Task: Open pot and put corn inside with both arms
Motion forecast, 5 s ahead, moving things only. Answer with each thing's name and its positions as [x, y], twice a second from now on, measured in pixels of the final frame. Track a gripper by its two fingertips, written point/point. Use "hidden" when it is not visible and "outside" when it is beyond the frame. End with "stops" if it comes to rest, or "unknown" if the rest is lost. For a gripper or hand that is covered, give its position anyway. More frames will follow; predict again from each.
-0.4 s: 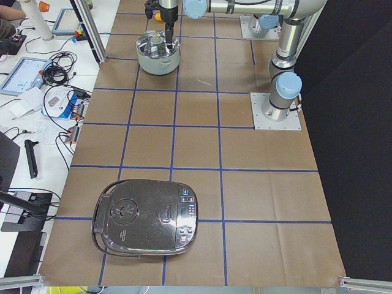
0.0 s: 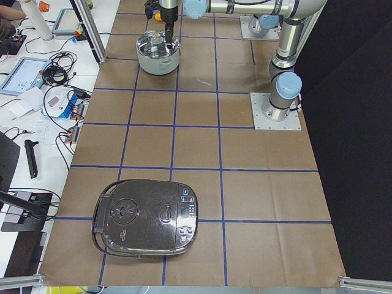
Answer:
glass pot lid: [158, 44] [158, 44] [158, 44] [158, 44] [158, 44] [158, 44] [158, 45] [153, 57] [149, 69] [148, 84] [152, 105]
yellow corn cob: [165, 17] [165, 17] [165, 17] hidden hidden hidden hidden hidden hidden [156, 31] [157, 44]
left gripper: [169, 48]/[169, 41] [165, 43]/[165, 36] [162, 38]/[162, 31] [159, 37]/[159, 31] [155, 41]/[156, 34] [155, 41]/[156, 36] [155, 41]/[155, 38] [149, 53]/[150, 49] [144, 65]/[144, 61] [142, 80]/[143, 76] [147, 101]/[147, 96]
right gripper: outside outside outside outside [164, 18]/[164, 13] [164, 18]/[164, 14] [164, 18]/[164, 15] [161, 22]/[161, 19] [158, 26]/[158, 22] [157, 34]/[157, 30] [158, 47]/[158, 43]

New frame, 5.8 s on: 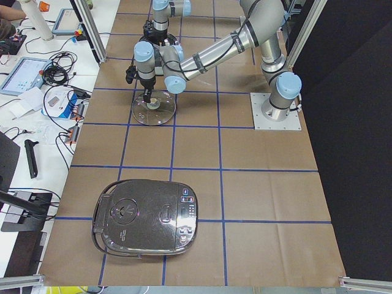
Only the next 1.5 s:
left gripper: [147, 103]/[148, 95] [151, 88]/[152, 80] [159, 73]/[159, 66] [165, 59]/[165, 52]
right gripper: [160, 55]/[160, 50] [160, 43]/[160, 37] outside outside

